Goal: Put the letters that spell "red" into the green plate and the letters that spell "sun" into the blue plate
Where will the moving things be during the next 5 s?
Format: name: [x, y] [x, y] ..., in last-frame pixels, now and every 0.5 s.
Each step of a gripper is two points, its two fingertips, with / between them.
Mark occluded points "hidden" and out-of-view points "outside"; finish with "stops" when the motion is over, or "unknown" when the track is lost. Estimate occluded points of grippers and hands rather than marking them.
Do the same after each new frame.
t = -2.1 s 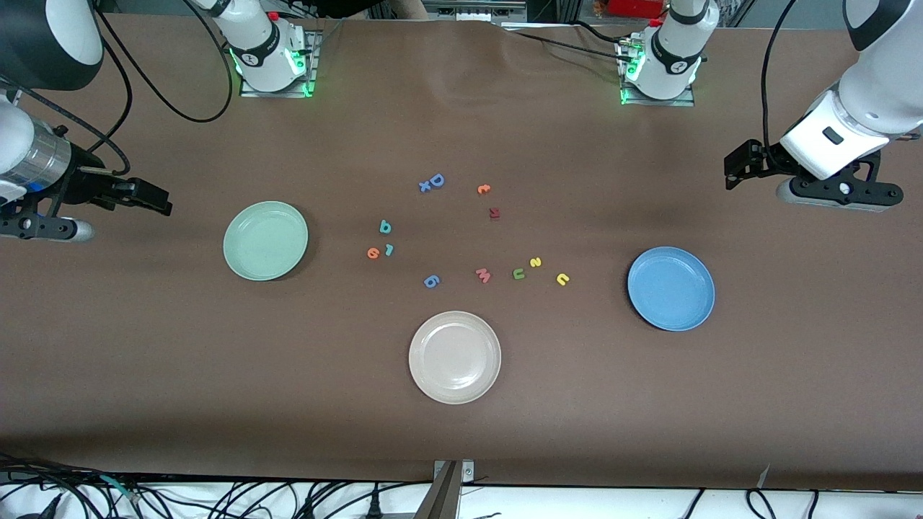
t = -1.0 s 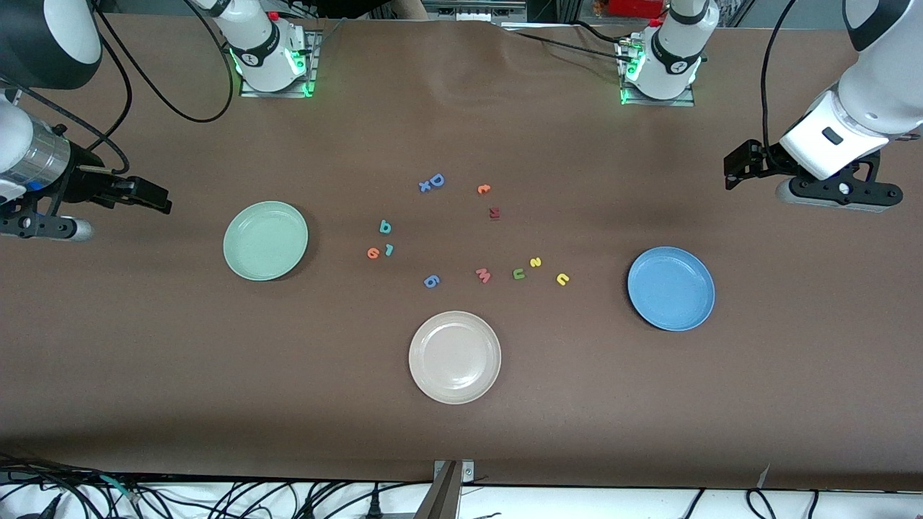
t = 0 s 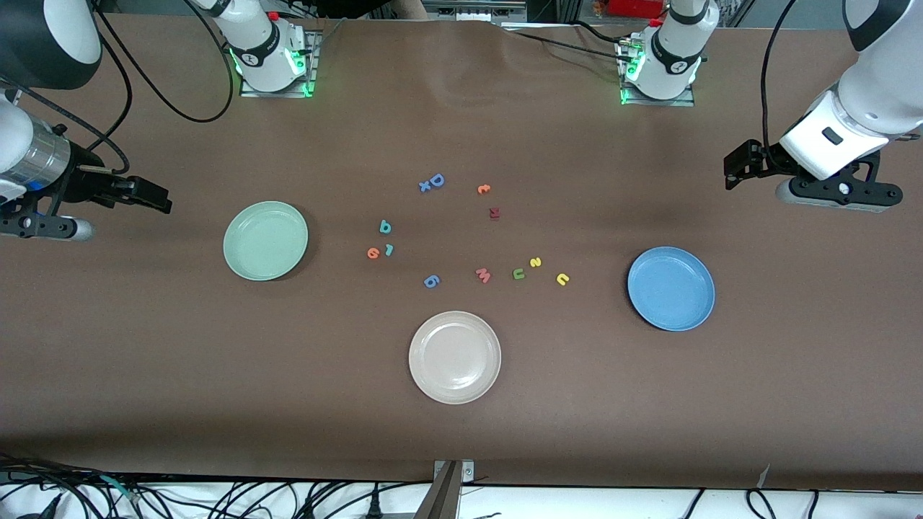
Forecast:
robot's left gripper: [729, 183]/[786, 190] [729, 183]/[786, 190] [729, 183]/[786, 190] [728, 183]/[785, 190] [727, 183]/[785, 190] [725, 183]/[783, 190] [725, 183]/[783, 190] [725, 183]/[783, 190] [724, 183]/[781, 190] [694, 188]/[749, 198] [590, 226]/[637, 234]
robot's right gripper: [117, 204]/[168, 209] [117, 204]/[167, 209] [116, 204]/[167, 209] [115, 204]/[165, 209] [114, 203]/[164, 209] [112, 202]/[163, 208] [112, 202]/[163, 208] [112, 202]/[162, 208] [112, 202]/[162, 208] [125, 203]/[176, 207] [218, 221]/[265, 227]

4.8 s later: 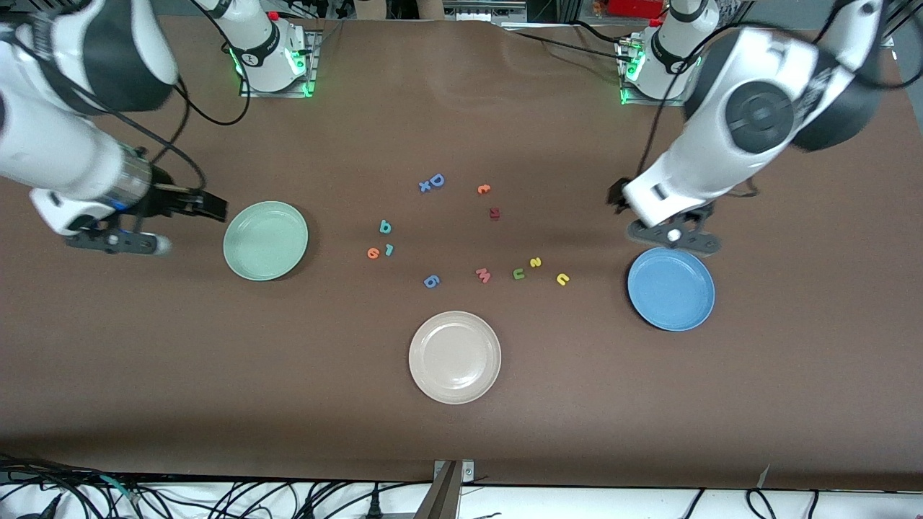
yellow letter n: [562, 278] [562, 278] [562, 278] [562, 278] hidden hidden hidden hidden [637, 306] hidden [663, 300]
robot's left gripper: [622, 207]/[671, 218] [576, 248]/[620, 250] [563, 263]/[602, 261] [554, 276]/[591, 273] [554, 276]/[582, 274] [551, 276]/[575, 274] [554, 276]/[567, 275] [563, 282]/[575, 281] [620, 297]/[632, 298] [659, 292]/[671, 294] [652, 289]/[679, 294]
robot's right gripper: [171, 212]/[220, 217] [278, 233]/[321, 241] [338, 242]/[375, 252] [361, 234]/[395, 243] [368, 228]/[395, 236] [375, 226]/[398, 233] [376, 225]/[395, 230] [378, 226]/[394, 231] [382, 227]/[392, 230] [375, 227]/[385, 230] [305, 224]/[317, 226]

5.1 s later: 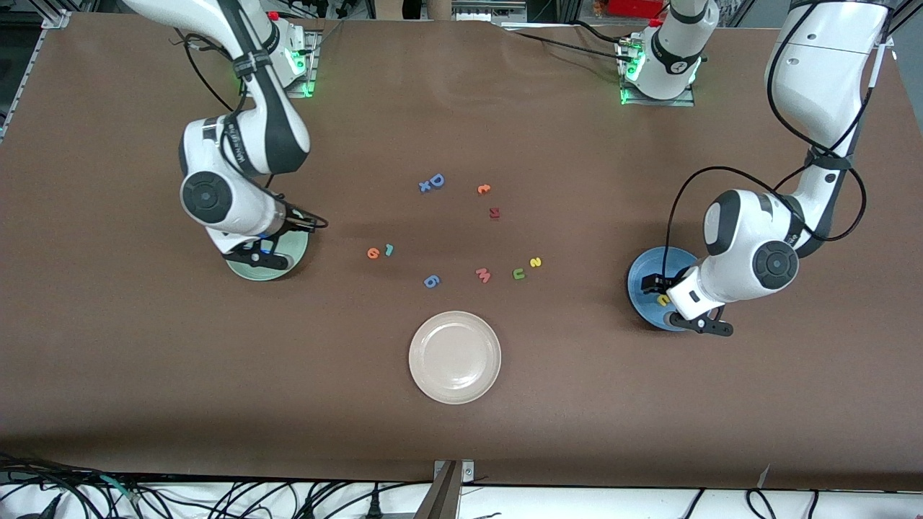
yellow letter s: [535, 262] [535, 262] hidden hidden hidden hidden hidden hidden hidden hidden [652, 283]
robot's left gripper: [646, 288]/[679, 295] [591, 271]/[630, 278] [533, 243]/[571, 249] [523, 238]/[559, 247] [520, 247]/[553, 255] [528, 254]/[545, 259] [527, 255]/[543, 260] [534, 262]/[544, 265] [587, 267]/[598, 270] [662, 278]/[672, 282] [649, 271]/[666, 277]
robot's right gripper: [292, 224]/[303, 227] [249, 220]/[260, 221] [259, 222]/[270, 223] [252, 225]/[276, 227] [285, 232]/[312, 235] [329, 238]/[355, 244] [355, 245]/[379, 256] [357, 250]/[380, 262] [360, 249]/[383, 259] [368, 252]/[378, 257] [369, 253]/[378, 257]

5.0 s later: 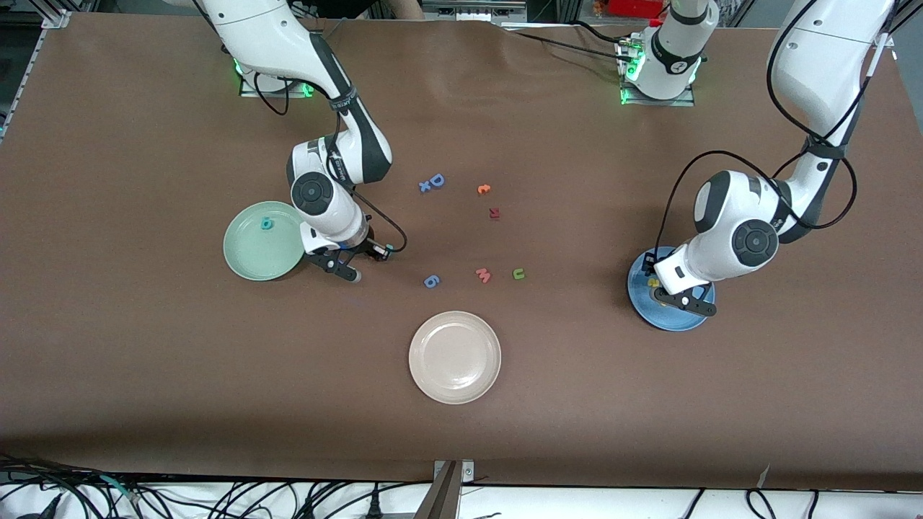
robot's left gripper: [647, 270]/[666, 276] [637, 266]/[673, 277] [607, 261]/[645, 274] [540, 244]/[579, 249] [513, 252]/[550, 257] [504, 266]/[541, 271] [509, 270]/[527, 273] [512, 271]/[523, 273] [540, 277]/[552, 279] [620, 295]/[633, 299] [666, 282]/[677, 287]
robot's right gripper: [369, 253]/[378, 257] [329, 249]/[339, 253] [280, 235]/[291, 238] [279, 226]/[290, 228] [271, 228]/[299, 234] [309, 231]/[345, 242] [356, 234]/[388, 248] [377, 240]/[395, 249] [381, 243]/[397, 250] [388, 246]/[394, 248] [380, 246]/[386, 249]

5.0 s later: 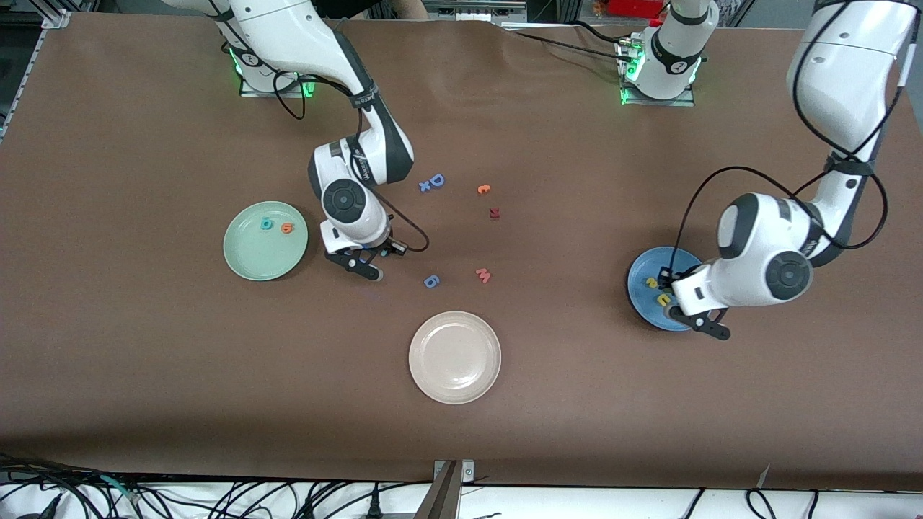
robot's left gripper: [663, 284]/[674, 289] [667, 269]/[687, 280] [652, 267]/[686, 288] [653, 251]/[694, 272] [674, 218]/[726, 236] [706, 203]/[762, 216] [716, 199]/[773, 208] [727, 187]/[785, 190] [729, 178]/[786, 183] [735, 176]/[791, 182] [737, 175]/[795, 182]
robot's right gripper: [382, 245]/[389, 248] [333, 245]/[339, 247] [272, 241]/[280, 242] [234, 238]/[241, 239] [236, 238]/[253, 239] [225, 240]/[256, 243] [182, 224]/[218, 227] [131, 213]/[174, 215] [106, 217]/[153, 217] [67, 225]/[120, 224] [77, 219]/[131, 219]

